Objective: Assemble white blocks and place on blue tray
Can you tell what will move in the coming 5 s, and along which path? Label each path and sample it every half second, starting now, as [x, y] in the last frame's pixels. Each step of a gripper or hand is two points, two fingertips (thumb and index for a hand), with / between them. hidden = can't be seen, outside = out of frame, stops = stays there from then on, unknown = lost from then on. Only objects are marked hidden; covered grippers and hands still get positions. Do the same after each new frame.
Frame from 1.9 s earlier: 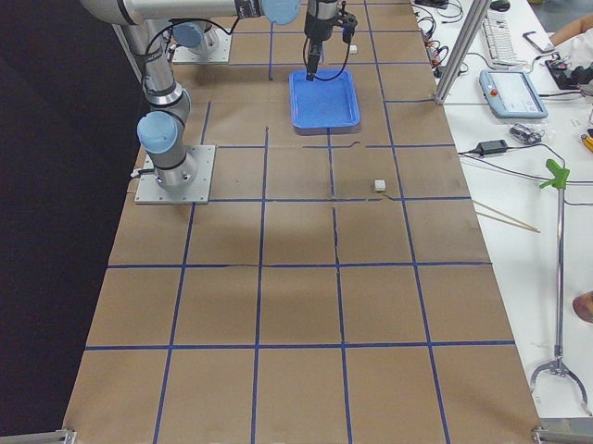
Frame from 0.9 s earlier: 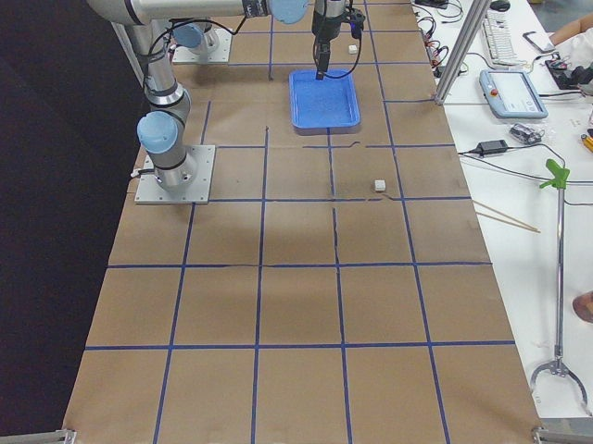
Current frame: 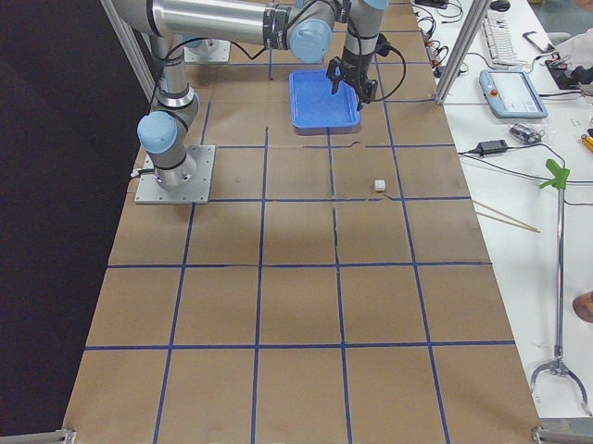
white block: hidden hidden [353, 49] [353, 49] [353, 49] [353, 49] [353, 49] [349, 53] [339, 63] [329, 73] [322, 80]
right gripper: [334, 92]/[359, 109] [360, 120]/[389, 130] [387, 148]/[419, 150] [380, 160]/[410, 162] [371, 171]/[397, 173] [372, 177]/[391, 178] [374, 182]/[387, 183] [375, 180]/[385, 180] [376, 167]/[385, 168] [376, 155]/[386, 155] [369, 141]/[379, 142]
left gripper: outside outside [344, 13]/[344, 6] [348, 29]/[348, 22] [353, 45]/[352, 38] [354, 49]/[353, 43] [354, 50]/[353, 45] [349, 55]/[349, 51] [337, 64]/[341, 62] [325, 74]/[332, 73] [316, 83]/[326, 83]

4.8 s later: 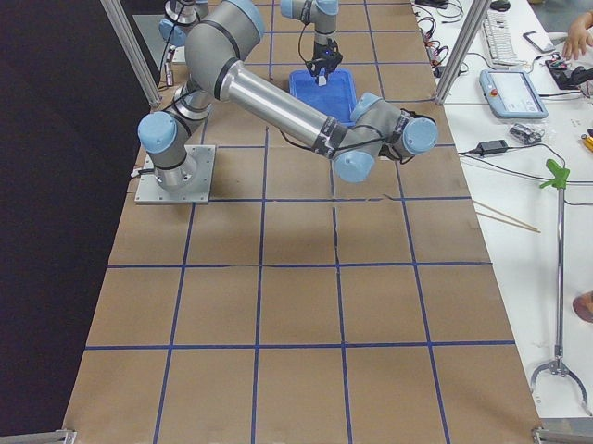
right gripper: [376, 146]/[386, 147] [353, 129]/[362, 130] [329, 112]/[338, 113] [327, 112]/[336, 113] [328, 112]/[337, 113] [327, 109]/[336, 110] [322, 100]/[331, 101] [319, 97]/[327, 98] [317, 102]/[325, 103] stops
left gripper: [317, 80]/[326, 80] [316, 88]/[324, 88] [314, 96]/[323, 96] [312, 94]/[326, 94] [303, 67]/[322, 66] [296, 43]/[318, 41] outside outside outside outside outside
human hand: [584, 53]/[567, 58] [582, 55]/[566, 61] [579, 58]/[565, 63] [578, 59]/[565, 63] [578, 59]/[564, 62] [577, 59]/[562, 62] [575, 58]/[561, 61] [566, 49]/[552, 49] [545, 28]/[535, 24] [539, 21]/[529, 16] [539, 21]/[530, 16]

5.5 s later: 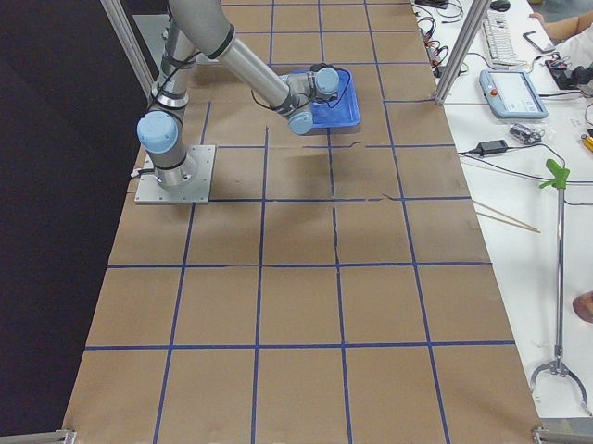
right gripper: [313, 103]/[322, 103] [313, 103]/[322, 103] [313, 103]/[322, 103] [313, 103]/[322, 103] [313, 103]/[322, 103] [313, 103]/[322, 103] [313, 102]/[323, 102] [312, 99]/[325, 100] [310, 96]/[328, 98] [312, 92]/[332, 97] [319, 86]/[336, 98]

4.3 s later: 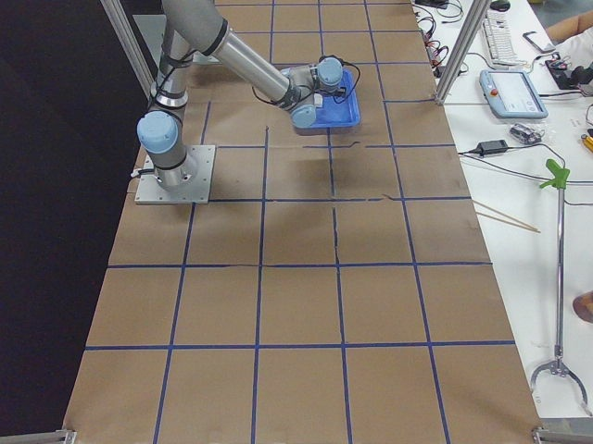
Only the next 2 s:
right gripper: [309, 93]/[330, 96] [317, 88]/[335, 98] [324, 83]/[340, 99] [323, 77]/[331, 90] [321, 70]/[321, 80]

